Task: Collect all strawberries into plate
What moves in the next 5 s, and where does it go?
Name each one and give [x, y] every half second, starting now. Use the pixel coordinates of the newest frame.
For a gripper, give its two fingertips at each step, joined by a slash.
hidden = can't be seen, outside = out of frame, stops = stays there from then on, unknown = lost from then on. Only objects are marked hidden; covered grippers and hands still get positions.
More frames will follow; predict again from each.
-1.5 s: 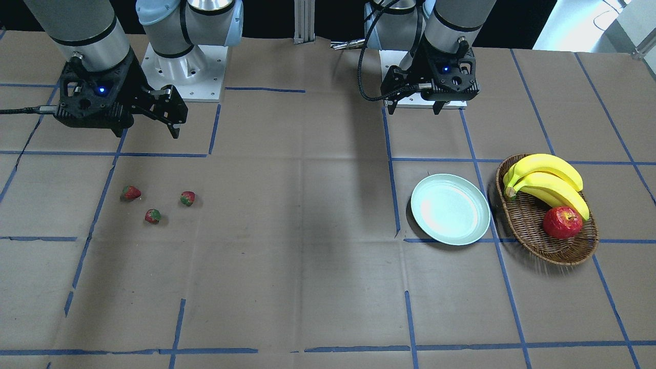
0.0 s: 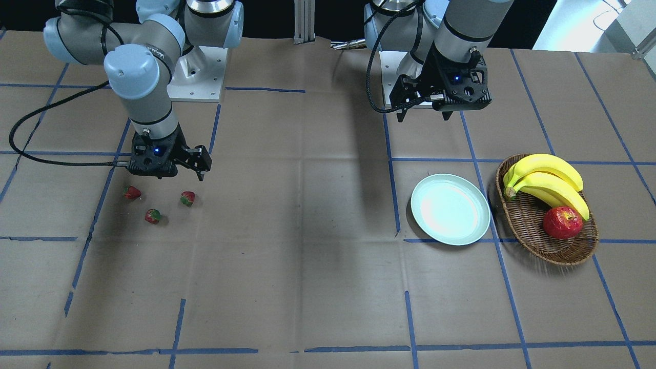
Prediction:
red strawberry: [188, 198] [188, 198] [188, 198] [185, 199] [175, 204] [225, 216] [286, 228] [295, 234] [300, 239] stops
robot's left gripper: [443, 118]/[401, 119] [443, 118]/[401, 119] [442, 119]/[401, 121] [441, 120]/[400, 121] [440, 121]/[399, 122] [440, 123]/[399, 124] [440, 123]/[399, 124] [440, 123]/[399, 124] [440, 123]/[399, 124] [434, 136]/[394, 138] [405, 176]/[367, 178]
robot's right gripper: [202, 182]/[165, 180] [207, 195]/[172, 192] [202, 197]/[179, 196] [193, 202]/[181, 201] [185, 206]/[172, 205] [217, 216]/[203, 215] [303, 236]/[290, 234] [313, 242]/[299, 240] [309, 228]/[277, 223] [239, 203]/[195, 199] [166, 205]/[124, 202]

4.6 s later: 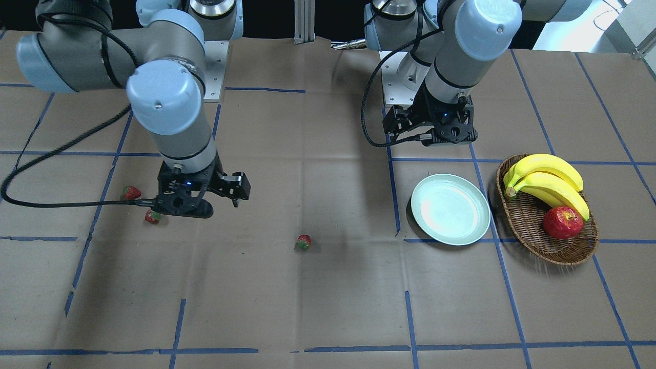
red strawberry: [303, 242] [303, 242] [303, 242] hidden hidden hidden hidden hidden hidden [456, 207] [456, 207]
red strawberry: [153, 216] [153, 216] [153, 216] [153, 216] [153, 216] [149, 218] [147, 222] [174, 219] hidden hidden hidden
robot's left gripper: [432, 140]/[393, 142] [401, 180]/[362, 183] [354, 226]/[315, 226] [333, 247]/[295, 247] [323, 246]/[288, 245] [315, 246]/[292, 245] [328, 244]/[315, 243] [409, 215]/[395, 214] [455, 204]/[442, 202] [465, 206]/[450, 203] [476, 206]/[444, 201]
robot's right gripper: [231, 202]/[187, 198] [160, 206]/[119, 203] [166, 214]/[129, 212] [172, 216]/[136, 215] [167, 219]/[145, 218] [156, 224]/[142, 224] [140, 225]/[124, 224] [193, 222]/[177, 221] [273, 228]/[258, 226] [306, 247]/[292, 245] [317, 249]/[298, 246]

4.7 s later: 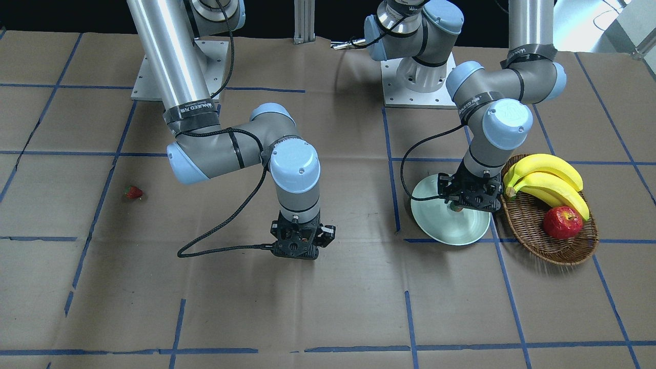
red strawberry: [133, 193] [133, 193] [133, 193] [133, 193] [133, 193] [133, 193] [133, 193] [132, 193] [131, 193] [136, 196] [179, 208]
robot's left gripper: [467, 206]/[450, 203] [477, 206]/[443, 200] [470, 206]/[433, 203] [420, 214]/[382, 213] [352, 239]/[313, 238] [326, 249]/[288, 248] [320, 252]/[292, 252] [316, 254]/[302, 254] [382, 231]/[368, 230] [442, 206]/[429, 204] [453, 207]/[435, 204]
robot's right gripper: [313, 249]/[298, 248] [319, 245]/[289, 241] [282, 223]/[240, 218] [195, 206]/[149, 204] [133, 184]/[90, 184] [145, 186]/[106, 187] [153, 189]/[117, 190] [153, 191]/[122, 192] [145, 193]/[131, 194] [135, 195]/[121, 195] [125, 197]/[109, 196]

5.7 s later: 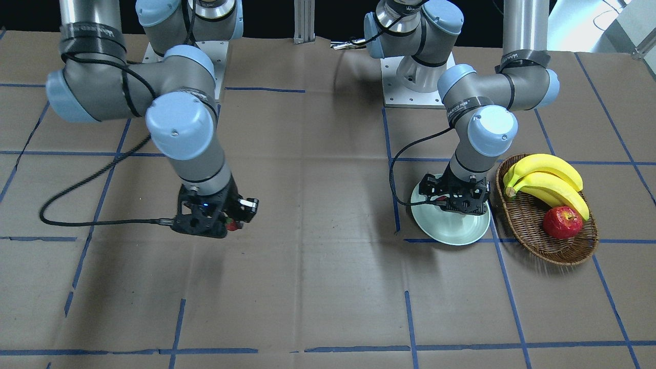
red strawberry: [234, 223] [259, 230] [285, 237] [304, 242] [304, 242] [304, 242] hidden hidden hidden hidden hidden
robot's left gripper: [464, 206]/[429, 202] [458, 207]/[423, 203] [442, 210]/[407, 206] [419, 212]/[383, 209] [374, 222]/[337, 218] [331, 237]/[294, 232] [322, 242]/[288, 237] [311, 248]/[293, 245] [322, 251]/[306, 249] [411, 226]/[395, 223] [458, 217]/[442, 213]
robot's right gripper: [240, 224]/[225, 222] [303, 241]/[289, 239] [313, 243]/[298, 240] [306, 226]/[267, 219] [227, 188]/[181, 183] [186, 135]/[138, 131] [179, 125]/[129, 120] [174, 128]/[124, 123] stops

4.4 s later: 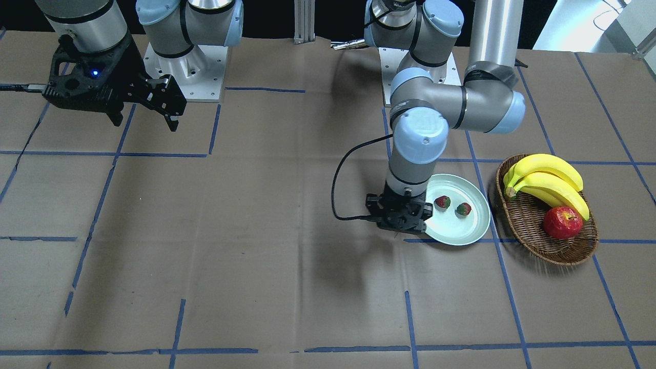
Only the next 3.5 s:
robot's left gripper: [396, 231]/[380, 228] [455, 217]/[439, 214] [469, 217]/[436, 209] [441, 211]/[403, 206] [424, 161]/[378, 157] [430, 118]/[379, 114] [455, 120]/[405, 122] [455, 117]/[407, 119]

